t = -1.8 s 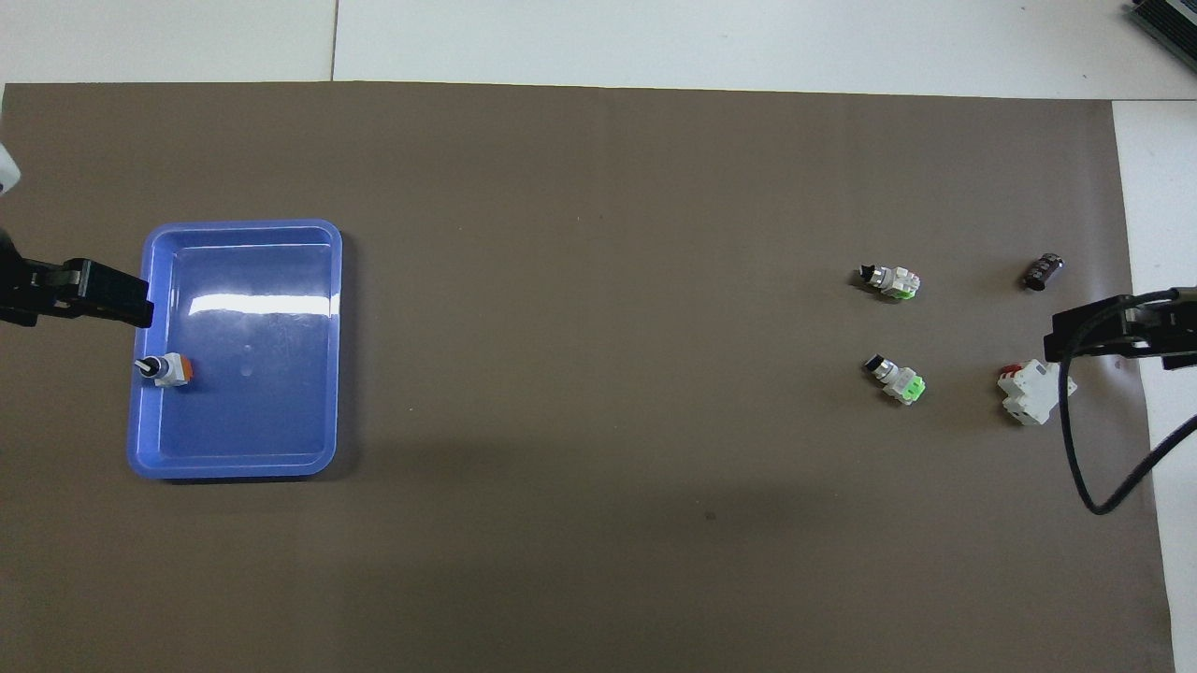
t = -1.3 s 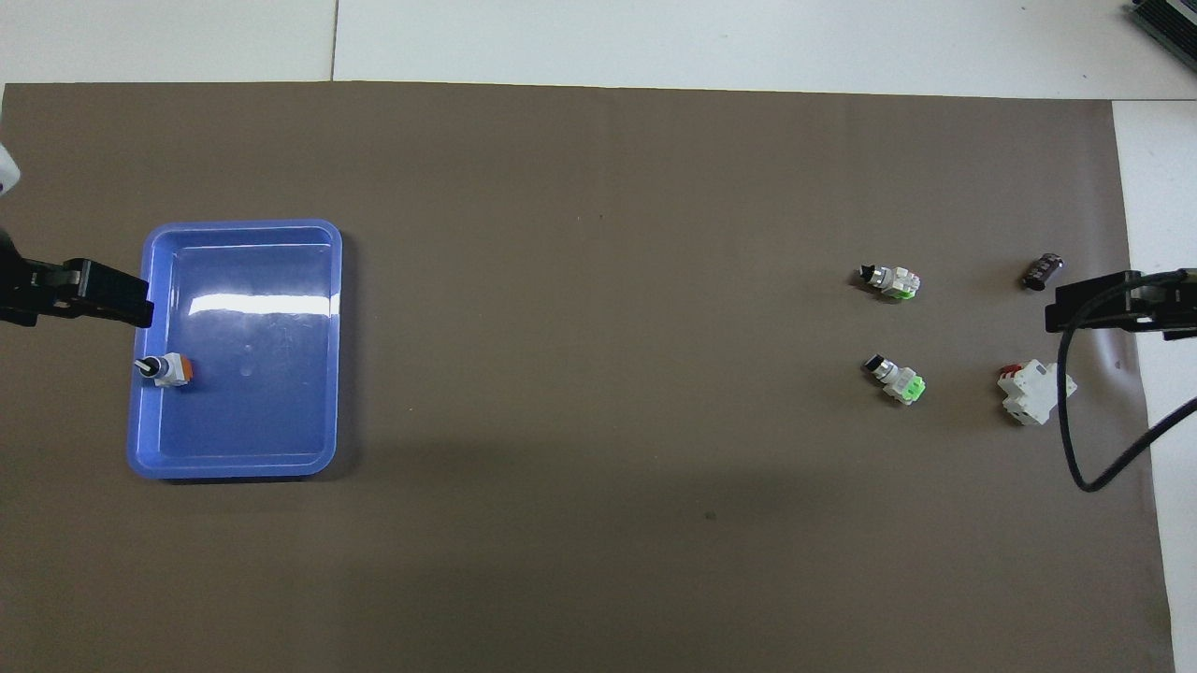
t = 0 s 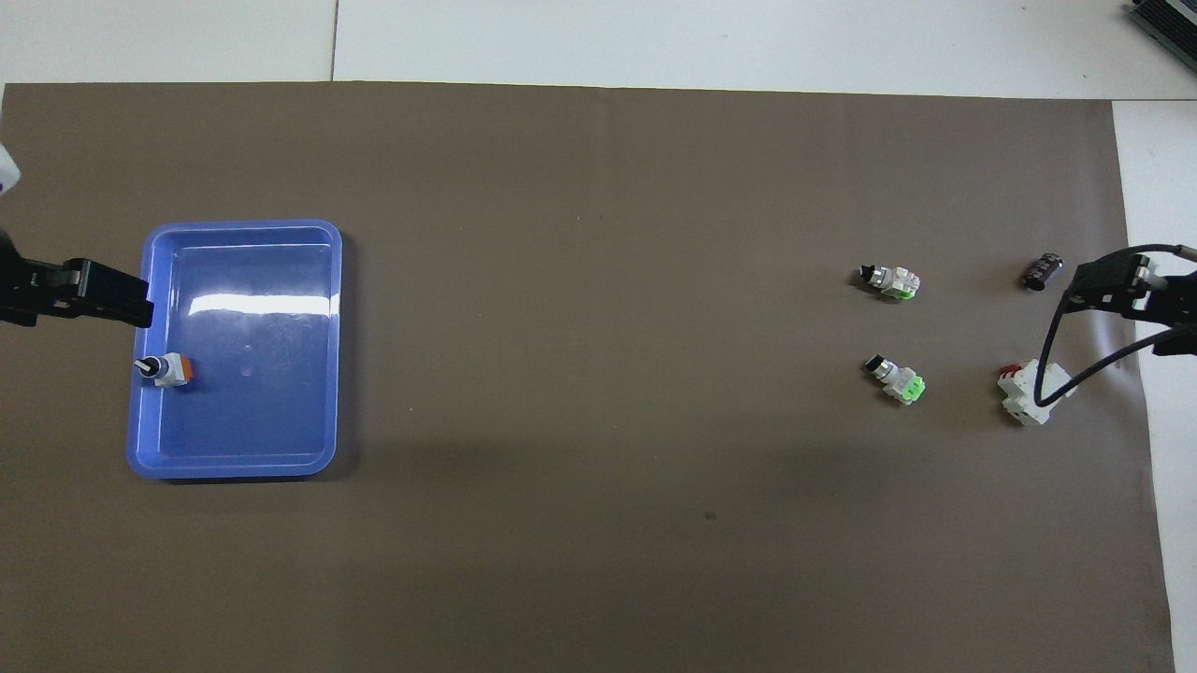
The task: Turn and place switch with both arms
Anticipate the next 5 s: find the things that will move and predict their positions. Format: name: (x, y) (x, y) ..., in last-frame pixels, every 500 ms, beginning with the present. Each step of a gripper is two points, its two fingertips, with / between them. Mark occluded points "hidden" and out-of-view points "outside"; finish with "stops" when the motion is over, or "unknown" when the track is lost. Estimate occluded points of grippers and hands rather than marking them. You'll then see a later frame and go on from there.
green and white selector switch with black knob: (896, 380) (896, 380) (896, 380) (896, 380) (896, 380) (896, 380) (896, 380) (896, 380) (892, 377) (851, 351) (730, 312)
robot's right gripper: (1174, 341)/(1081, 301) (1154, 356)/(1061, 362) (1071, 319)/(1015, 380) (981, 334)/(946, 399) (935, 355)/(904, 414) (935, 357)/(904, 415) (929, 360)/(899, 416) (932, 362)/(902, 415) (914, 366)/(907, 395) (893, 344)/(890, 374) (749, 288)/(743, 323)

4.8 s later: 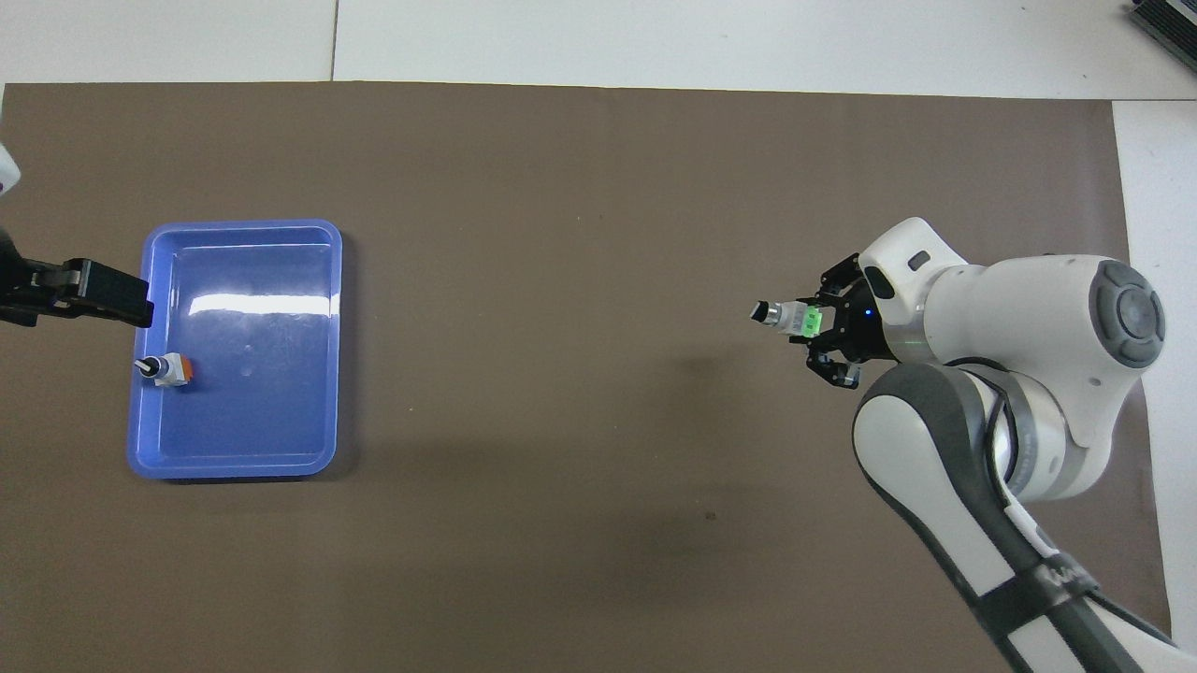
green and white selector switch with black knob: (789, 318) (644, 306) (576, 307) (544, 318) (533, 322) (526, 327) stops
robot's left gripper: (140, 314)/(31, 313) (149, 316)/(40, 315) (248, 289)/(163, 294) (360, 270)/(297, 278) (419, 293)/(365, 286) (468, 311)/(423, 298) (498, 307)/(457, 291) (495, 313)/(459, 296) (501, 316)/(468, 300) (502, 319)/(481, 308) (499, 321)/(484, 313)
robot's right gripper: (808, 302)/(803, 335) (655, 290)/(648, 328) (596, 283)/(586, 324) (573, 291)/(561, 333) (558, 302)/(546, 344) (553, 307)/(541, 349) stops

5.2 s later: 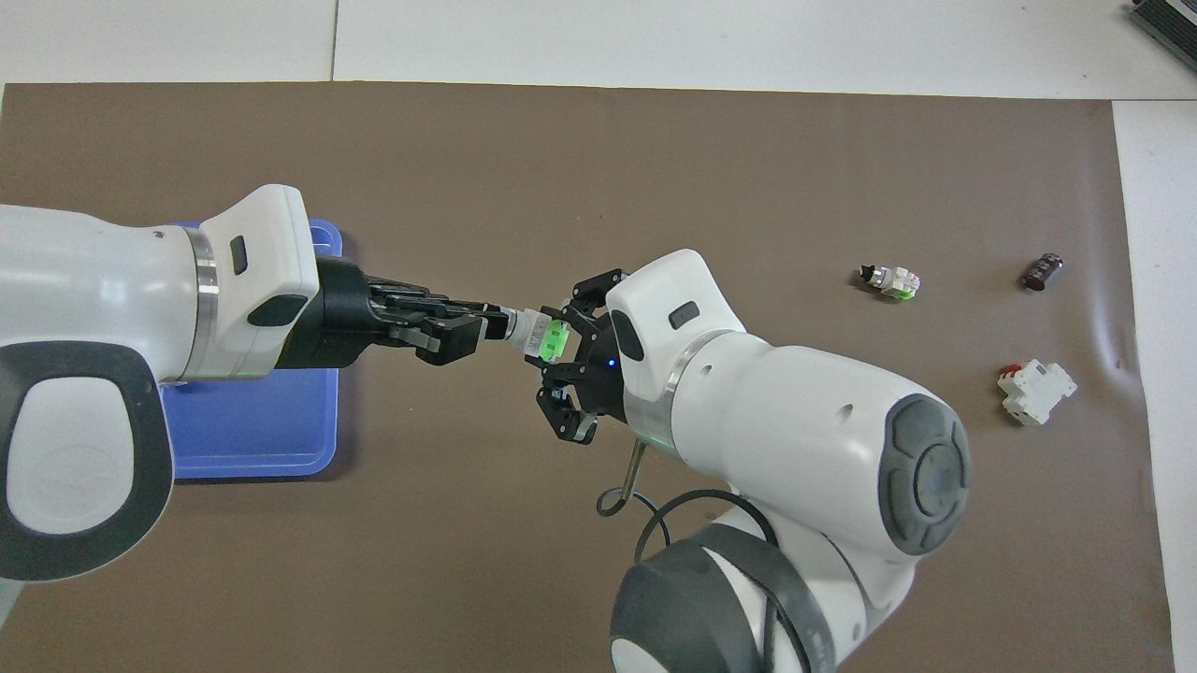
robot's left gripper: (499, 322)/(484, 314) (499, 322)/(484, 316) (499, 319)/(483, 320) (496, 318)/(482, 327) (491, 321)/(485, 330) (489, 321)/(484, 330) (488, 319)/(484, 330) (486, 318)/(484, 330) (477, 322)/(476, 334) stops

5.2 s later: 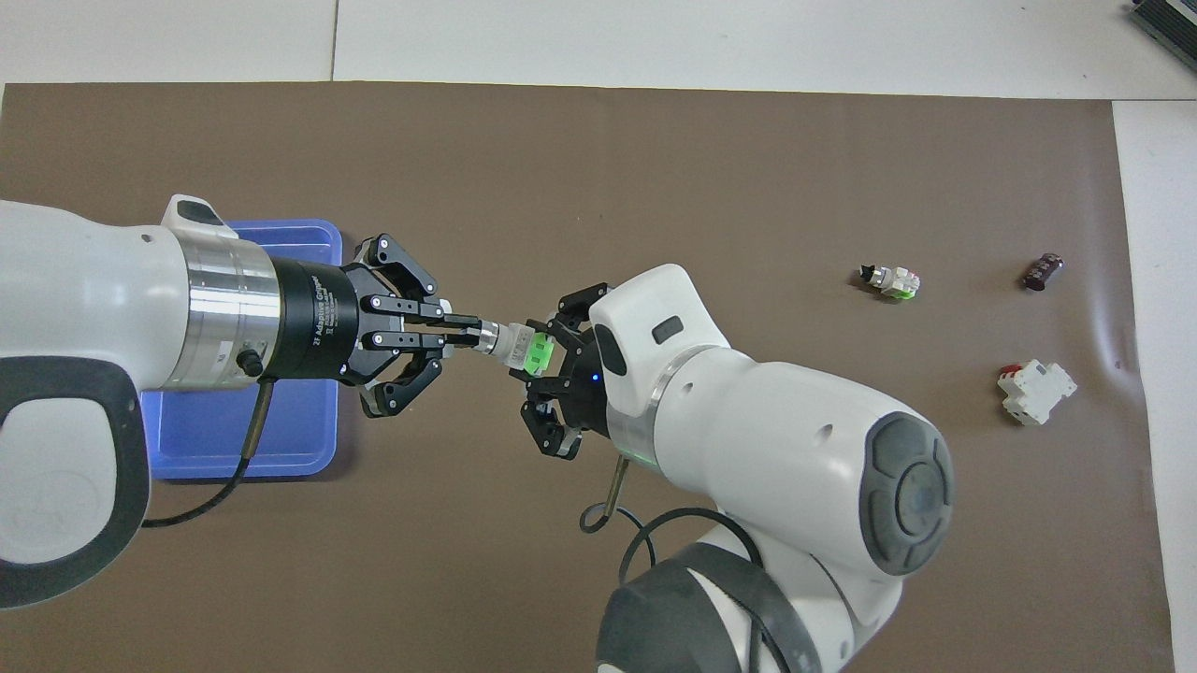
green and white selector switch with black knob: (511, 344) (482, 330) (426, 327) (297, 339) (268, 345) (234, 324) (224, 338) (221, 350) stops
robot's left gripper: (467, 323)/(467, 335) (443, 317)/(444, 329) (387, 304)/(387, 315) (252, 322)/(251, 333) (235, 330)/(232, 339) (204, 308)/(198, 314) (195, 316)/(188, 320) (191, 327)/(178, 333) (187, 260)/(139, 275) (261, 260)/(201, 261) (207, 275)/(136, 276)
robot's right gripper: (539, 325)/(524, 366) (558, 294)/(526, 376) (626, 249)/(583, 337) (819, 177)/(758, 247) (979, 155)/(901, 206) (1057, 178)/(965, 202) (1138, 220)/(1038, 221) outside/(1125, 265) outside/(1105, 280) outside/(1102, 287) (1192, 305)/(1088, 291)

